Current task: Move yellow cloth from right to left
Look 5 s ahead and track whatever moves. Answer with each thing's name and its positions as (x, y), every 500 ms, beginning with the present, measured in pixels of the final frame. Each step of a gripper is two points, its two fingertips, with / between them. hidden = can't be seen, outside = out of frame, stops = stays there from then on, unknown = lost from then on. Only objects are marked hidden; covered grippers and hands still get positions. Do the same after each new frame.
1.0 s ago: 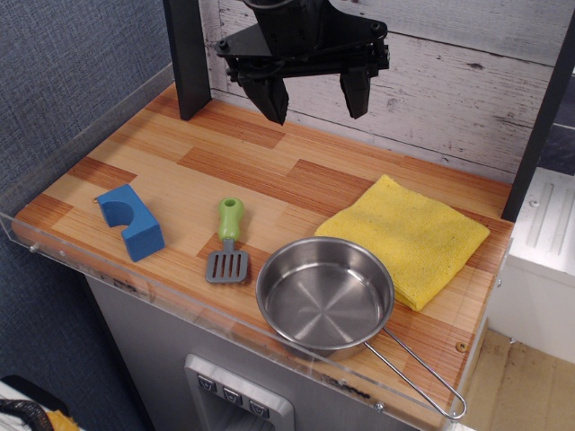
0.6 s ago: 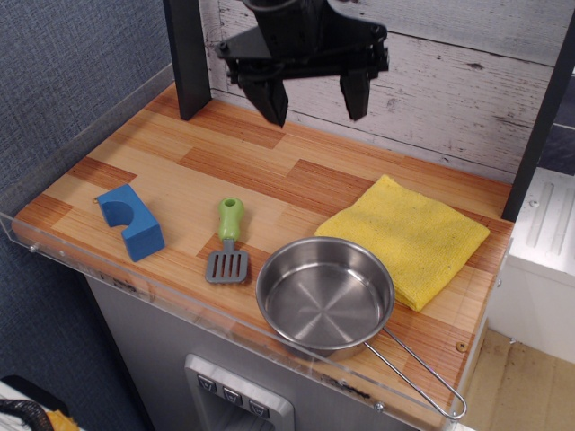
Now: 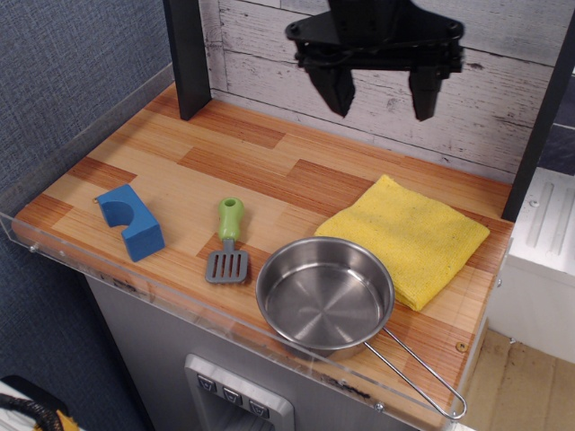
yellow cloth: (405, 238) (405, 238) (405, 238) (405, 238) (405, 238) (398, 234) (355, 221) (312, 198) (285, 184) (262, 177) (253, 173)
black robot gripper: (342, 116)/(423, 120) (360, 150)/(439, 162) (367, 191)/(440, 207) (373, 214)/(441, 232) (371, 237)/(435, 257) (366, 234)/(427, 254) (324, 219)/(385, 233) (283, 197)/(343, 207) (257, 178)/(315, 186) (236, 177)/(292, 182) (227, 175)/(283, 181)

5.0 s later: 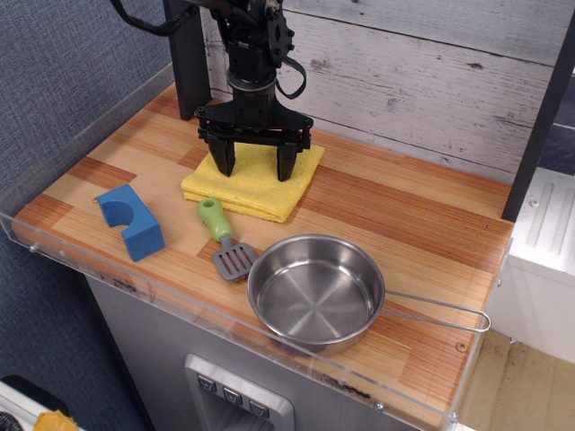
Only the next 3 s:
black robot gripper: (227, 175)/(283, 181) (230, 174)/(286, 177) (238, 138)/(297, 140) (236, 115)/(299, 116) (234, 93)/(300, 91) (234, 84)/(300, 82) (234, 84)/(300, 82)

